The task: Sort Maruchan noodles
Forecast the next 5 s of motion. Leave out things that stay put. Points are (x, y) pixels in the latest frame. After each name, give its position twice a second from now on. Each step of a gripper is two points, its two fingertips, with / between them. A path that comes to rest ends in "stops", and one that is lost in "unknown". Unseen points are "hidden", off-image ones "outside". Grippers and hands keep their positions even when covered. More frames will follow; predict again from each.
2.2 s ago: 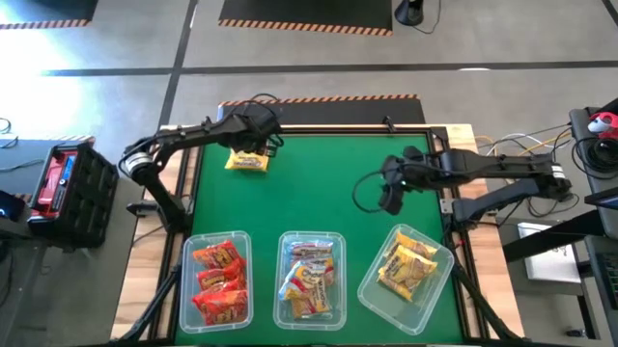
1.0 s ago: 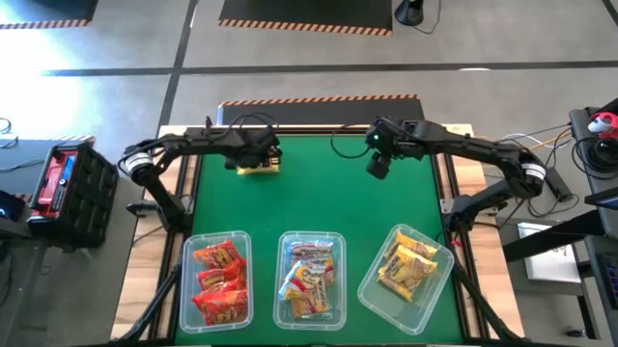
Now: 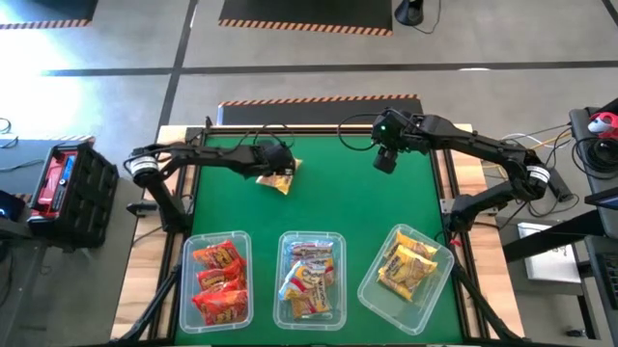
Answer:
yellow Maruchan noodle packet: (279, 174) (294, 177) (306, 178) stops
robot's left gripper: (273, 164)/(281, 165) (291, 169)/(299, 168) (310, 169)/(316, 168) (305, 181)/(312, 181) (292, 185)/(299, 185) (290, 189)/(297, 189) (287, 192)/(295, 192) stops
robot's right gripper: (383, 148)/(388, 137) (382, 150)/(387, 140) (380, 151)/(385, 141) (344, 158)/(348, 150) (345, 159)/(350, 152) (344, 163)/(349, 157) (336, 168)/(341, 164) (325, 177)/(329, 174) (319, 167)/(324, 164) (315, 168)/(319, 166) (322, 164)/(328, 161)

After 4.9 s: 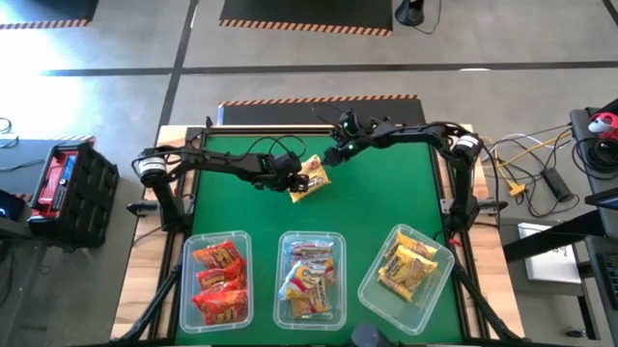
robot's right gripper: (321, 164)/(326, 161) (320, 172)/(325, 170) (315, 174)/(319, 172) (316, 175)/(319, 174) (324, 175)/(327, 173) (321, 172)/(324, 169) (314, 173)/(319, 169) (310, 176)/(316, 173) (306, 180)/(310, 177) (308, 179)/(311, 177) (313, 171)/(315, 171)

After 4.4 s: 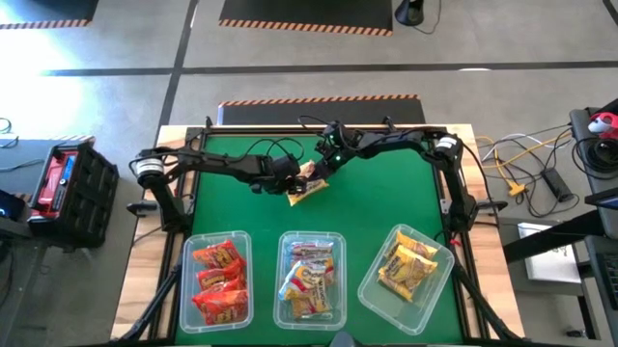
yellow Maruchan noodle packet: (305, 182) (309, 182) (312, 181) (316, 180) (313, 180) (311, 180) (313, 179) (319, 177) stops
robot's left gripper: (285, 192)/(292, 192) (286, 188)/(294, 188) (284, 176)/(292, 176) (288, 178)/(296, 178) (303, 187)/(310, 186) (296, 192)/(303, 192) (293, 192)/(301, 192) (296, 191)/(303, 190) (309, 181)/(316, 181) (305, 187)/(312, 187) (303, 188)/(311, 188)
robot's right gripper: (308, 180)/(311, 178) (312, 173)/(313, 172) (317, 166)/(318, 165) (326, 174)/(328, 172) (327, 173)/(330, 171) (328, 170)/(330, 169) (327, 164)/(328, 162) (326, 163)/(329, 161) (333, 164)/(337, 160) (335, 160)/(340, 156) (327, 161)/(331, 159)

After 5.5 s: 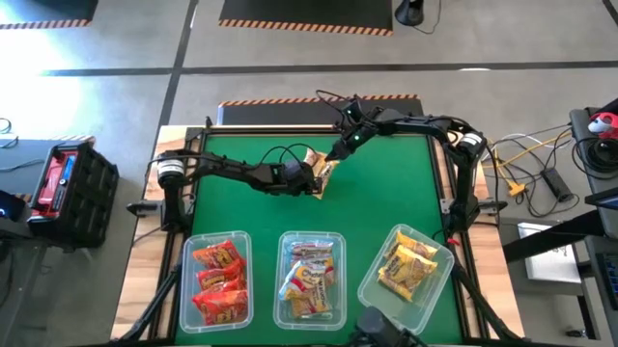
yellow Maruchan noodle packet: (317, 173) (315, 173) (313, 174) (313, 174) (312, 174) (321, 170) (340, 173) (367, 206) (387, 244) (397, 272) (393, 287)
robot's left gripper: (303, 188)/(310, 188) (302, 188)/(309, 188) (302, 188)/(309, 188) (302, 188)/(310, 188) (304, 186)/(311, 187) (292, 183)/(299, 183) (274, 183)/(281, 184) (262, 178)/(269, 182) (261, 173)/(268, 179) (262, 174)/(269, 179) (266, 175)/(273, 179)
robot's right gripper: (326, 160)/(331, 156) (323, 157)/(327, 151) (320, 170)/(324, 167) (317, 178)/(319, 175) (317, 177)/(319, 175) (323, 171)/(325, 169) (348, 176)/(349, 172) (378, 204)/(378, 200) (411, 265)/(412, 260) (416, 273)/(418, 263) (418, 256)/(417, 243)

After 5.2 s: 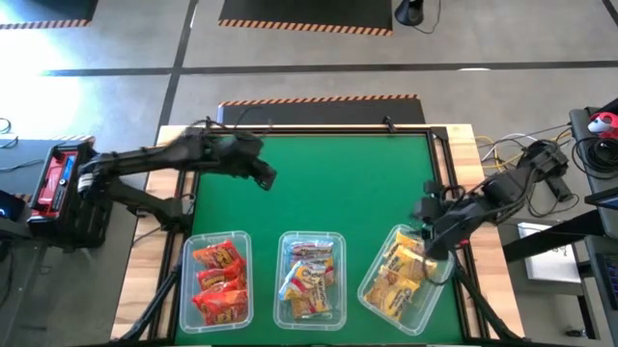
robot's left gripper: (267, 167)/(273, 171) (217, 148)/(223, 152) (228, 164)/(231, 168) (250, 173)/(251, 177) (250, 176)/(253, 179) (248, 171)/(252, 175) (250, 175)/(255, 179) (250, 178)/(255, 182) (245, 174)/(249, 177) (239, 166)/(241, 169) (230, 160)/(231, 163)
robot's right gripper: (408, 232)/(408, 219) (394, 221)/(394, 209) (384, 218)/(384, 209) (382, 220)/(382, 214) (382, 217)/(383, 210) (388, 197)/(392, 191) (394, 186)/(400, 182) stops

